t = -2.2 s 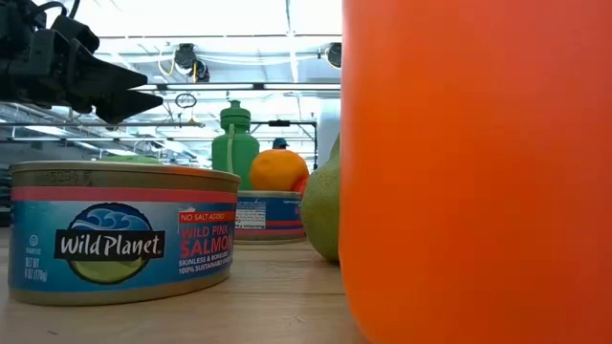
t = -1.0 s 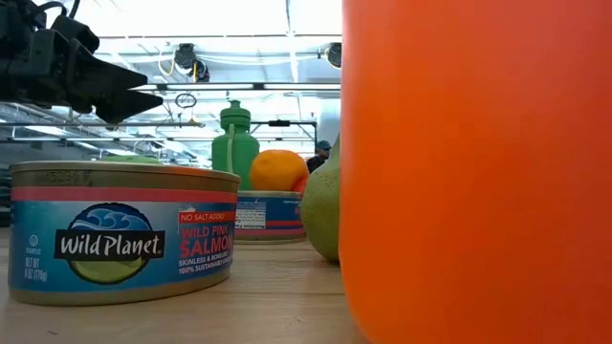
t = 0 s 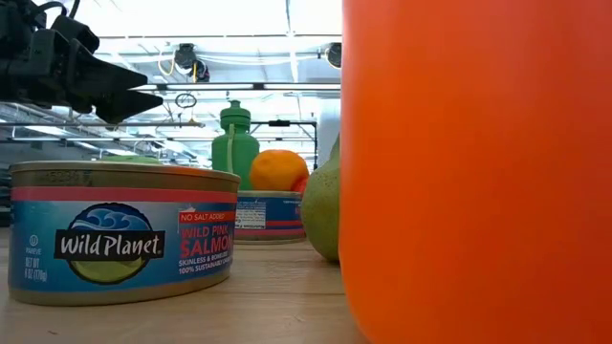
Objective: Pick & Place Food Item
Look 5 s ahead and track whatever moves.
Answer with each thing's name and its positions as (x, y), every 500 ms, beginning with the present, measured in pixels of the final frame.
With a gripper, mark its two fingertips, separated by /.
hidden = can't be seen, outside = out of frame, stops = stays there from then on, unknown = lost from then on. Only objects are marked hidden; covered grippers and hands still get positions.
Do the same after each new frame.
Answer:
green water bottle: (235, 167) (235, 167) (235, 167) (235, 167) (235, 167) (235, 167) (235, 167) (263, 118) (274, 130) (286, 138) (302, 138)
robot's left gripper: (163, 102)/(147, 82) (164, 84)/(148, 57) (164, 104)/(170, 76) (190, 118)/(199, 97) (219, 117)/(232, 101) (239, 130)/(254, 119) (242, 128)/(251, 121) (264, 74)/(275, 69) (276, 84)/(288, 83) (290, 107)/(302, 105) (299, 106)/(312, 98)

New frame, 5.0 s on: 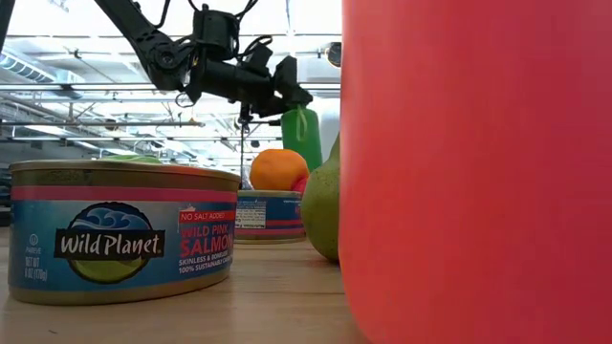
green water bottle: (302, 138) (308, 134) (326, 141) hidden hidden hidden hidden hidden (319, 154) (288, 161) (288, 178)
red-orange water bottle: (492, 129) (492, 129) (492, 129) (492, 129) (465, 124) (463, 124) (467, 124) (474, 123) stops
robot's left gripper: (299, 106)/(312, 98) (301, 99)/(314, 88) (325, 110)/(338, 100) (349, 111)/(365, 104) (344, 115)/(359, 107) (344, 117)/(359, 109) (352, 128)/(368, 121) (360, 123)/(375, 116) (330, 118)/(345, 113) (290, 127)/(303, 123) (294, 147)/(306, 144)

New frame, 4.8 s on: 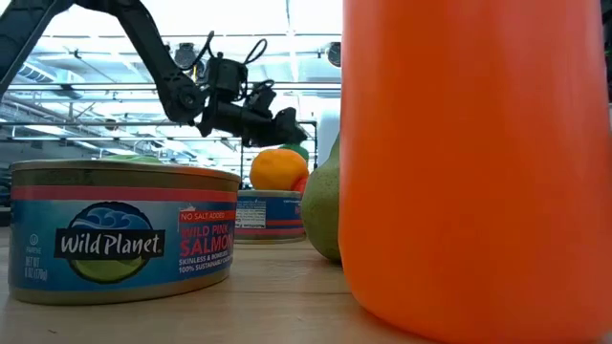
robot's left gripper: (294, 142)/(306, 139) (287, 148)/(303, 147) (286, 136)/(308, 134) (276, 93)/(297, 89) (312, 34)/(309, 4) outside outside outside outside outside outside

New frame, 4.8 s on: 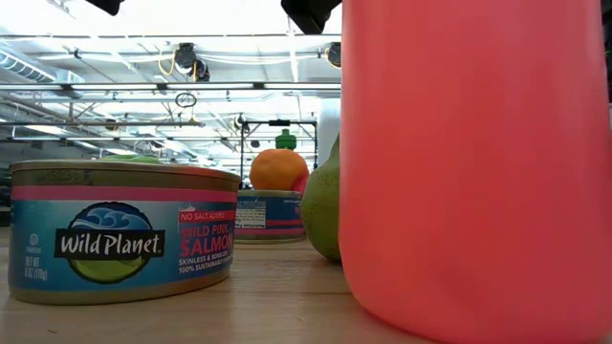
red-orange water bottle: (475, 122) (492, 115) (525, 110) (534, 110) (530, 111) (531, 112) (531, 112) (531, 112) (517, 111) (486, 110) (417, 61)
robot's left gripper: outside outside outside outside (406, 8)/outside outside (286, 37)/outside (284, 47)/(283, 10) (282, 52)/(281, 16) stops
robot's right gripper: (474, 110)/(465, 131) (474, 110)/(465, 132) (474, 110)/(465, 131) (474, 110)/(465, 131) (475, 93)/(465, 127) (467, 87)/(464, 125) (501, 1)/(464, 60) outside outside outside outside

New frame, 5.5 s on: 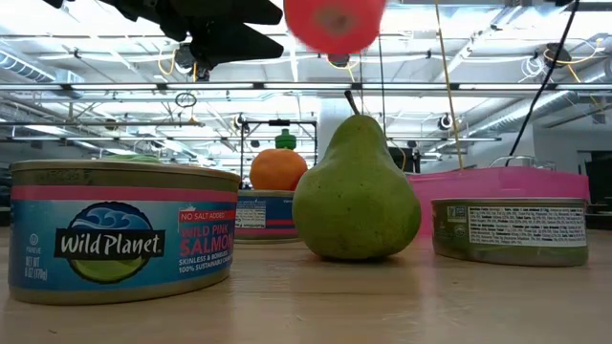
red-orange water bottle: (335, 0) (333, 61) (332, 123) (331, 173) (329, 177) stops
green-label can: (510, 231) (510, 231) (510, 231) (510, 231) (510, 231) (510, 231) (510, 231) (510, 231) (510, 231) (532, 234) (587, 240)
robot's left gripper: (284, 49)/(281, 16) (286, 54)/(286, 28) (292, 81)/(301, 69) (289, 78)/(298, 64) (290, 80)/(298, 66) (290, 80)/(298, 66) (287, 72)/(293, 59) (254, 25)/outside (236, 29)/outside (238, 50)/(226, 3) (238, 53)/(225, 5)
robot's right gripper: outside (328, 33)/(333, 47) (315, 118)/(323, 125) (316, 143)/(326, 147) (316, 143)/(327, 148) (308, 138)/(321, 142) (329, 84)/(340, 90) (396, 25)/(380, 51) (568, 100)/(481, 121) outside/(551, 230) outside/(606, 141)

